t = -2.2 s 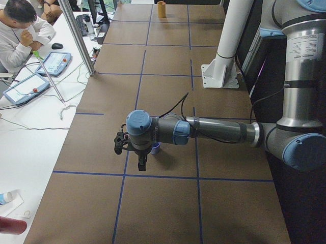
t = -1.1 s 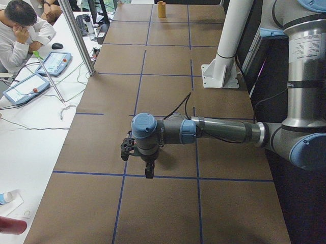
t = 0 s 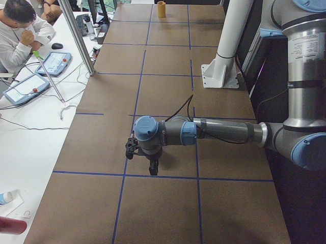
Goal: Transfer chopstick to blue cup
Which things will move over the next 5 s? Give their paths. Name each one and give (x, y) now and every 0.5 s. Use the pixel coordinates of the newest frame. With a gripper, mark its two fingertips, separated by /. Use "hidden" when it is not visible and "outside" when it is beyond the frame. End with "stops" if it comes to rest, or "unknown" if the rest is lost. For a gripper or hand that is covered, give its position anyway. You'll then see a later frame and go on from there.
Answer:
blue cup: hidden hidden (155, 145) (154, 136) (152, 118) (150, 100) (155, 87) (160, 75) (163, 68) stops
robot's left gripper: (156, 172)/(158, 154) (155, 165)/(157, 147) (156, 158)/(157, 142) (153, 157)/(154, 143) (152, 145)/(152, 140) (151, 100)/(151, 100) (160, 72)/(160, 71) (160, 68)/(160, 67) (164, 69)/(164, 69) (164, 70)/(164, 66) (164, 68)/(165, 58)

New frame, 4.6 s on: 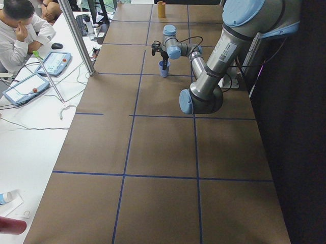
robot's right gripper: (165, 1)/outside outside outside outside (165, 2)/outside (166, 2)/(167, 1) (167, 2)/(167, 1) outside outside outside outside

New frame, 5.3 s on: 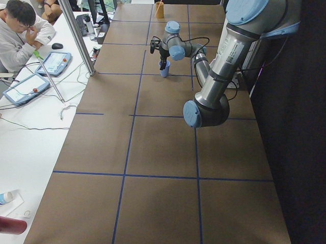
pink chopstick: (159, 6) (160, 23) (162, 30) (164, 35) hidden hidden hidden hidden hidden (167, 58) (167, 58)
robot's left gripper: (161, 70)/(161, 60) (159, 71)/(159, 61) (158, 72)/(158, 62) (159, 74)/(159, 63) (159, 74)/(159, 63) (159, 74)/(159, 63) (159, 77)/(159, 66) (157, 94)/(159, 84) (148, 126)/(154, 114) (142, 165)/(149, 149) (143, 173)/(148, 155)
robot's right gripper: outside (164, 12)/(165, 12) (171, 24)/(171, 24) (170, 32)/(170, 32) (168, 39)/(168, 39) (169, 47)/(169, 46) (165, 45)/(168, 43) (154, 19)/(160, 19) (154, 10)/(156, 8) (161, 5)/(160, 1) (163, 3)/outside

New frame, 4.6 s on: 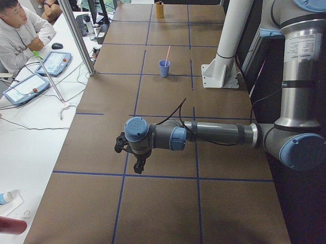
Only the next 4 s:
robot's left gripper: (142, 168)/(149, 151) (142, 174)/(148, 156) (141, 169)/(146, 151) (144, 166)/(147, 148) (144, 165)/(146, 147) (144, 171)/(146, 153) (144, 176)/(146, 157) (146, 176)/(148, 157) (147, 176)/(150, 158)

